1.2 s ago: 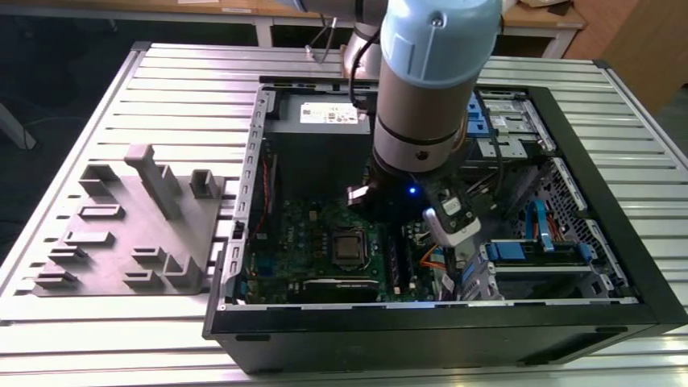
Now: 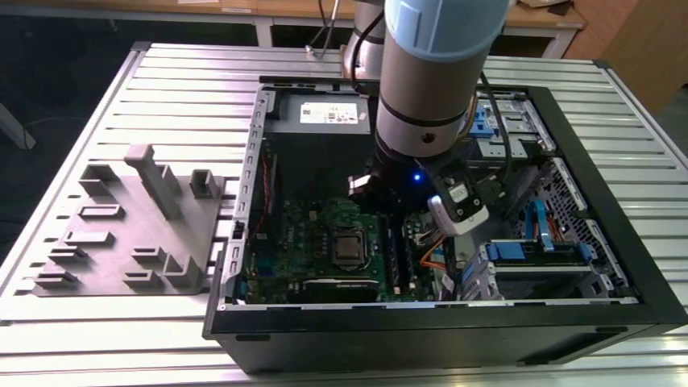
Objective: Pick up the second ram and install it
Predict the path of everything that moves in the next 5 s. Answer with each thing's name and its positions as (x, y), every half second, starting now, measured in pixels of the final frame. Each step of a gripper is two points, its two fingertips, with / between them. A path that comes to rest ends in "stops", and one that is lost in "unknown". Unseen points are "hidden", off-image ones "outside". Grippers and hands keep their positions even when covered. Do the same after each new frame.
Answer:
gripper: (401, 230)/(397, 230) (401, 229)/(397, 229) (400, 229)/(398, 229) (399, 229)/(399, 229) (399, 229)/(399, 229) (399, 228)/(399, 228) (398, 226)/(398, 226) (398, 221)/(398, 221) (397, 216)/(397, 216) (396, 211)/(396, 211) (395, 206)/(395, 206)

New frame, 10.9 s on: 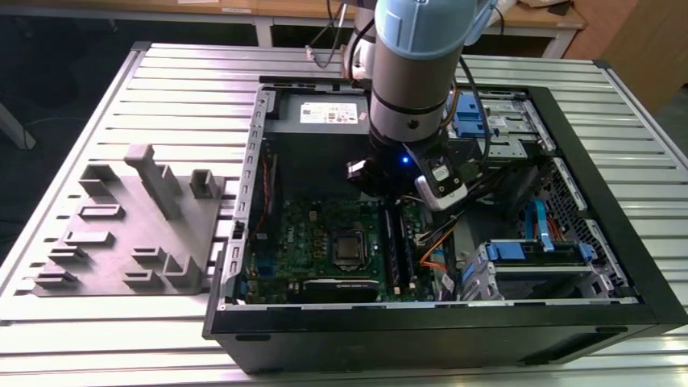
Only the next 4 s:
gripper: (392, 212)/(392, 212) (392, 212)/(392, 212) (393, 209)/(393, 209) (394, 205)/(394, 205) (394, 205)/(394, 205) (395, 211)/(395, 211) (396, 221)/(396, 221) (398, 232)/(398, 232) (400, 244)/(400, 244)

